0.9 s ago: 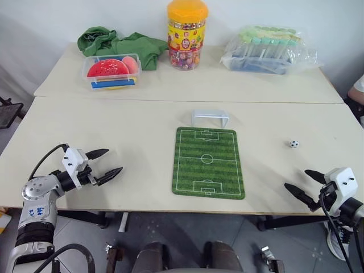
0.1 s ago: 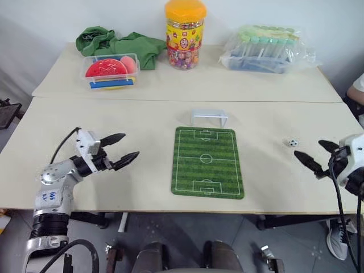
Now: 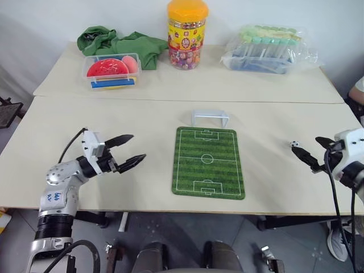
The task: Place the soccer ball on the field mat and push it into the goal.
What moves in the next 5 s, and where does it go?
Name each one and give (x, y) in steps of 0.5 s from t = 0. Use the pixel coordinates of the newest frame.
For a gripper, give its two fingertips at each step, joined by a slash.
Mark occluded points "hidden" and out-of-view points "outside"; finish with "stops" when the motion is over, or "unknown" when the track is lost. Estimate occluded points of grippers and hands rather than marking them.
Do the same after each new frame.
small black-and-white soccer ball: (295, 144) (291, 142) (287, 140) (218, 160) (205, 184) (205, 186) (204, 185) (205, 184) (204, 173) (203, 132) (205, 121)
left gripper: (134, 135)/(146, 154) (140, 144)/(148, 169) (134, 151)/(140, 177) (127, 157)/(131, 183) (128, 165)/(132, 193) (129, 164)/(134, 191) (131, 163)/(136, 190) (133, 163)/(137, 190) (131, 162)/(134, 189) (126, 153)/(131, 178) (105, 142)/(114, 164)
right gripper: (315, 138)/(292, 147) (297, 138)/(281, 144) (285, 136)/(279, 141) (214, 155)/(213, 164) (198, 180)/(199, 189) (198, 179)/(200, 194) (197, 173)/(200, 191) (199, 176)/(200, 185) (205, 179)/(204, 182) (230, 123)/(230, 128) (270, 137)/(265, 152)

